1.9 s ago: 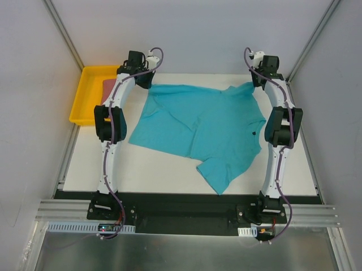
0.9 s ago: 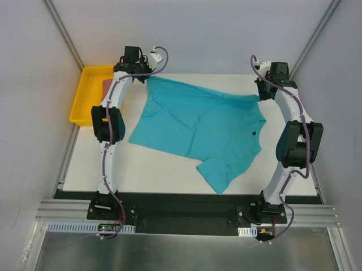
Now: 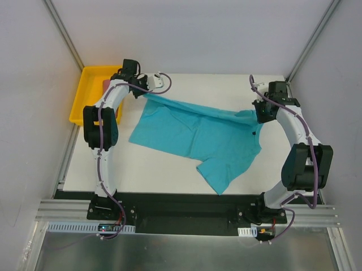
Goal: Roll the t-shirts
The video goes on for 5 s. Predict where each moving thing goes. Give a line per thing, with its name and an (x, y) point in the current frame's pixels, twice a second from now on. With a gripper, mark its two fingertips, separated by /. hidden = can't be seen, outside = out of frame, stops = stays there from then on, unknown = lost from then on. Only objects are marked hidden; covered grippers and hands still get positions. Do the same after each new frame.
robot's left gripper: (145, 92)/(145, 93) (144, 101)/(144, 101) (145, 101)/(145, 101) (144, 109)/(144, 110) (139, 105)/(142, 111) (140, 128)/(140, 128) (136, 134)/(137, 134) (135, 140)/(136, 140) (136, 133)/(137, 133) (137, 136)/(137, 136) (141, 125)/(142, 125)
robot's right gripper: (259, 120)/(259, 120) (253, 128)/(253, 128) (256, 130)/(256, 130) (259, 133)/(259, 133) (259, 121)/(263, 119) (256, 117)/(258, 117) (257, 113)/(258, 113) (260, 110)/(264, 109) (264, 115)/(268, 113) (263, 116)/(266, 115) (265, 106)/(269, 103)

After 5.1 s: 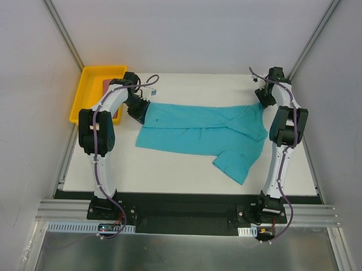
robot's left gripper: (143, 123)/(144, 123) (146, 116)/(148, 117) (146, 119)/(148, 120) (145, 120)/(147, 121) (145, 120)/(147, 121) (146, 119)/(148, 120) (146, 115)/(148, 115) (149, 107)/(149, 107) (145, 108)/(145, 108) (142, 105)/(143, 105) (163, 106)/(164, 107)
robot's right gripper: (265, 108)/(272, 104) (254, 102)/(262, 98) (234, 123)/(239, 120) (234, 123)/(236, 121) (235, 122)/(235, 122) (224, 137)/(226, 135) (245, 118)/(246, 117) (257, 108)/(257, 108) (258, 106)/(258, 106) (261, 102)/(261, 102) (261, 100)/(261, 100)

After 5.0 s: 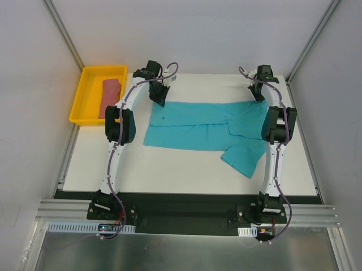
teal t-shirt: (218, 130) (208, 124) (201, 123) stops
robot's left gripper: (163, 106)/(163, 106) (150, 105)/(150, 105) (147, 89)/(155, 93) (142, 108)/(154, 113) (131, 121)/(143, 124) (124, 125)/(137, 128) (123, 125)/(136, 128) (123, 128)/(136, 131) (124, 137)/(135, 139) (127, 132)/(133, 134) (129, 136)/(135, 138)
robot's right gripper: (261, 101)/(261, 101) (255, 96)/(256, 96) (247, 88)/(257, 83) (231, 147)/(234, 135) (238, 172)/(234, 162) (235, 167)/(232, 160) (236, 168)/(233, 162) (234, 163)/(234, 163) (234, 161)/(234, 161) (233, 160)/(233, 160) (232, 158)/(232, 158)

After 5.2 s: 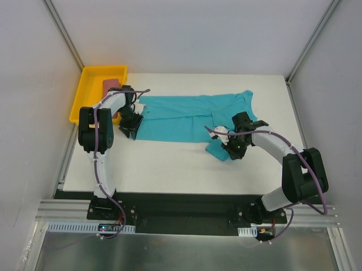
teal t-shirt: (201, 121) (202, 121) (200, 119) (199, 116) (197, 114) stops
robot's left gripper: (129, 137)/(135, 139) (134, 142)/(135, 142) (135, 136)/(136, 136) (136, 126)/(137, 126) (135, 124)/(136, 124) (134, 120)/(135, 120) (134, 116)/(134, 116) (133, 112)/(133, 112) (130, 110)/(137, 112) (132, 118)/(138, 120) (135, 122)/(138, 123)
robot's right gripper: (232, 158)/(232, 158) (237, 153)/(237, 153) (242, 132)/(242, 132) (243, 114)/(243, 114) (242, 96)/(242, 96) (240, 92)/(240, 92) (238, 87)/(238, 87) (237, 84)/(237, 84) (238, 94)/(249, 85) (252, 115)/(262, 110) (248, 127)/(253, 124)

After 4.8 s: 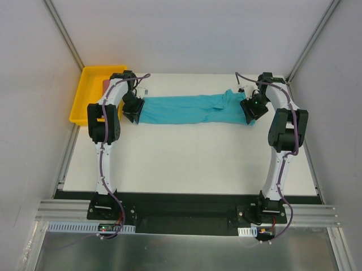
teal t-shirt: (197, 109) (198, 113) (199, 119) (199, 126) (199, 132) (199, 132) (199, 132) (199, 132) (199, 132) (194, 124) (195, 121)
robot's left gripper: (134, 122)/(138, 123) (136, 122)/(136, 122) (132, 136)/(132, 136) (129, 122)/(136, 124) (135, 116)/(141, 118) (140, 117)/(146, 120) (138, 119)/(144, 121) (137, 119)/(143, 122) (142, 142)/(143, 143) (144, 145)/(145, 145) (154, 145)/(157, 149)
robot's right gripper: (248, 123)/(255, 119) (251, 126)/(252, 125) (258, 136)/(258, 136) (259, 111)/(265, 106) (231, 126)/(238, 123) (222, 131)/(228, 129) (222, 125)/(222, 125) (211, 112)/(216, 108) (234, 124)/(234, 124) (233, 110)/(234, 110) (222, 90)/(230, 84)

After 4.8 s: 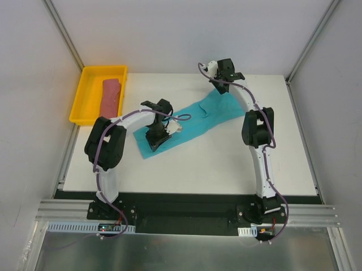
teal t-shirt: (195, 121) (195, 120) (195, 126) (194, 132) (193, 131) (196, 132) stops
robot's left gripper: (153, 148)/(154, 151) (149, 151)/(152, 156) (155, 165)/(156, 167) (170, 171)/(172, 176) (184, 170)/(185, 173) (202, 175)/(204, 179) (195, 126)/(204, 134) (162, 154)/(172, 154) (164, 174)/(170, 173) (170, 179)/(174, 178) (174, 175)/(174, 175)
robot's right gripper: (221, 90)/(223, 89) (231, 92)/(242, 86) (235, 94)/(235, 94) (229, 104)/(229, 104) (213, 90)/(213, 90) (205, 86)/(205, 86) (215, 63)/(231, 54) (210, 141)/(224, 136) (204, 185)/(214, 185) (201, 183)/(204, 184) (203, 181)/(203, 181)

